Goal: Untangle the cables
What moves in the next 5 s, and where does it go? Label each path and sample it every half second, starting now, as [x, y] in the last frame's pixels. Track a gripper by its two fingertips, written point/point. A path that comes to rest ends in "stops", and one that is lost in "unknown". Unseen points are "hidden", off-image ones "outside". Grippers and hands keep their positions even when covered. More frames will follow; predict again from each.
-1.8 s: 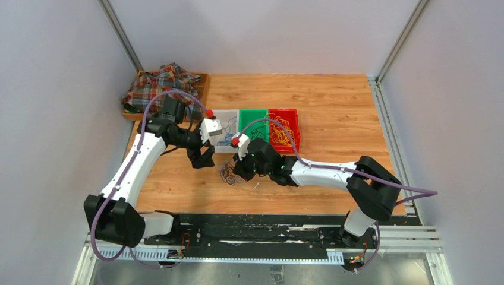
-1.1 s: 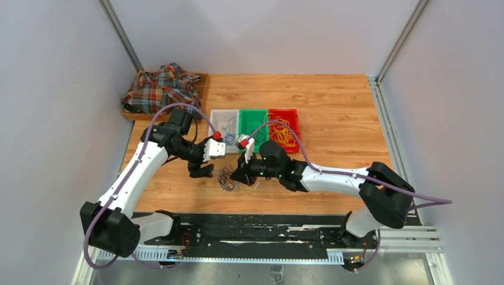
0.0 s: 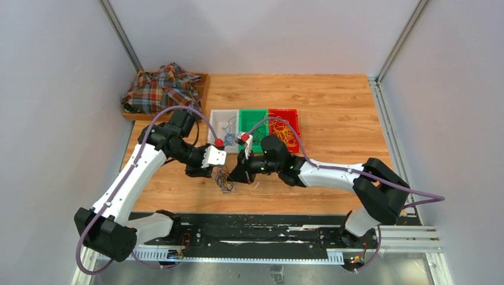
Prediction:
blue cable: [224, 182] [223, 176] [222, 169] [228, 171] [221, 160] [223, 141] [226, 128] stops
black cable: [224, 180] [223, 175] [222, 169] [225, 160] [220, 165] [226, 171] [230, 174] stops
black cable: [224, 182] [223, 176] [222, 171] [226, 161] [221, 166] [227, 172] stops
robot's left gripper: [214, 167]/[212, 177] [210, 177]/[209, 179] [213, 167]/[213, 167] [218, 152]/[218, 152] [220, 143]/[220, 143] [222, 136]/[222, 136] [224, 124]/[224, 124] [220, 108]/[221, 108] [223, 113]/[223, 113] [228, 125]/[230, 128] [221, 108]/[232, 126]
robot's right gripper: [227, 179]/[227, 179] [226, 175]/[226, 175] [228, 178]/[229, 175] [235, 168]/[239, 161] [227, 162]/[231, 156] [219, 155]/[225, 148] [232, 163]/[239, 155] [252, 160]/[264, 150] [261, 159]/[274, 151] [270, 157]/[283, 151] [268, 156]/[282, 148]

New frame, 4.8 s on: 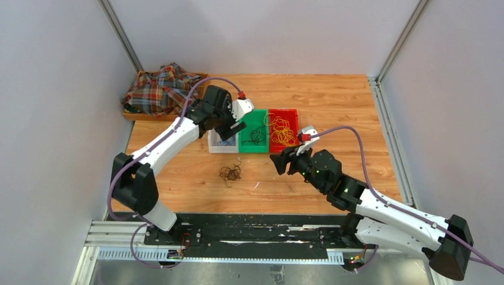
black cable: [231, 172] [231, 173] [230, 174] [233, 173] [234, 172] [233, 174] [234, 174] [228, 166] [226, 166] [223, 165] [221, 165]
black cable: [230, 174] [230, 174] [230, 174] [232, 174] [234, 174] [233, 175] [233, 176] [228, 168] [226, 167] [224, 167] [222, 166]
robot's left gripper: [223, 117]/[233, 133] [202, 104]/[218, 123] [203, 125]/[216, 144] [205, 128]/[217, 148] [214, 142]/[219, 164] [211, 150]/[216, 173] [210, 157]/[216, 178] [217, 144]/[223, 166] [223, 147]/[226, 163] [225, 158]/[226, 164] [223, 158]/[223, 158]
robot's right gripper: [271, 154]/[284, 148] [241, 165]/[252, 156] [235, 171]/[240, 166] [238, 168]/[238, 168] [233, 157]/[235, 155] [239, 172]/[245, 167] [239, 162]/[240, 161] [238, 151]/[238, 151] [232, 152]/[232, 151] [221, 151]/[222, 151] [223, 150]/[223, 150]

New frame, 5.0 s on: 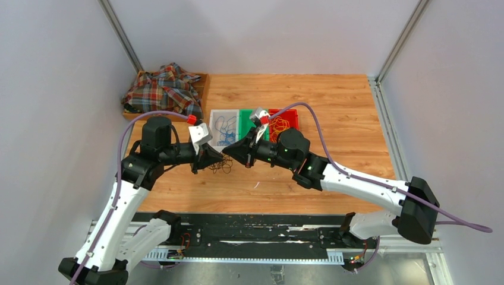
black cable: [221, 165] [222, 165] [227, 166] [219, 163] [216, 162] [219, 163] [228, 163] [214, 146] [227, 138] [226, 142] [224, 146]
black cable: [222, 166] [223, 167] [227, 169] [219, 165] [217, 164] [220, 165] [230, 168] [209, 161] [232, 154] [227, 159] [222, 164]
robot's left gripper: [223, 158]/[223, 158] [225, 158]/[225, 159] [220, 148]/[225, 158] [221, 148]/[222, 150] [215, 141]/[215, 142] [221, 145]/[221, 145] [226, 140]/[226, 140] [221, 116]/[221, 116] [221, 110]/[221, 110] [226, 119]/[226, 119] [227, 119]/[227, 119]
robot's right gripper: [223, 150]/[223, 150] [224, 153]/[228, 148] [225, 149]/[225, 149] [221, 149]/[221, 148] [224, 150]/[224, 149] [219, 144]/[228, 137] [221, 147]/[228, 142] [232, 163]/[242, 155] [241, 154]/[255, 144] [222, 153]/[231, 133] [215, 144]/[218, 138]

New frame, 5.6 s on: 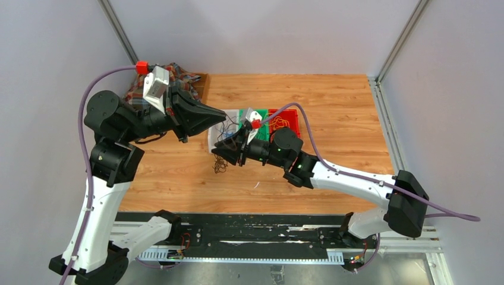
black cable: [224, 142] [226, 138] [218, 110] [214, 105] [204, 116] [201, 127] [205, 131] [228, 127] [252, 124] [255, 128] [254, 131]
black cable: [220, 165] [224, 175] [235, 177] [232, 189] [230, 193] [241, 170] [254, 136] stops
robot's left gripper: [226, 115]/[226, 115] [226, 105]/[226, 105] [212, 78]/[212, 78] [214, 80]/[214, 80] [210, 99]/[210, 99] [205, 115]/[205, 115] [207, 117]/[207, 117] [230, 121]/[230, 121] [255, 109]/[255, 109] [268, 106]/[268, 106] [267, 112]/[267, 112]
robot's right gripper: [212, 149]/[214, 145] [217, 162]/[219, 159] [230, 173]/[233, 170] [235, 178]/[244, 170] [230, 194]/[237, 184] [245, 155]/[245, 155] [251, 128]/[251, 128] [246, 125]/[261, 120] [293, 112]/[310, 114] [317, 113]/[333, 117] [317, 117]/[333, 120]

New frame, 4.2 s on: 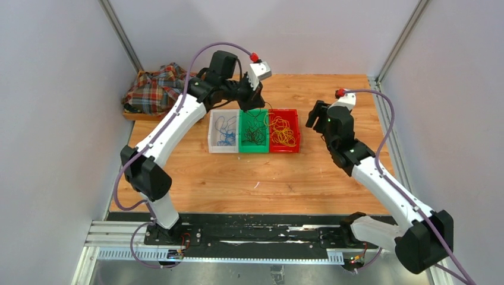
robot's left gripper: [265, 105]/[265, 105] [270, 109]/[270, 109] [262, 118]/[262, 118] [256, 118]/[256, 122] [254, 110]/[252, 132] [191, 95]/[208, 110] [183, 147]/[202, 153] [179, 139]/[199, 142] [175, 135]/[196, 137] stops
robot's right gripper: [311, 112]/[327, 116] [317, 115]/[333, 119] [317, 119]/[333, 123] [318, 123]/[333, 126] [317, 124]/[336, 128] [329, 124]/[351, 131] [366, 148]/[384, 160] [361, 150]/[379, 162] [341, 148]/[362, 153] [337, 144]/[359, 147] [336, 143]/[358, 146]

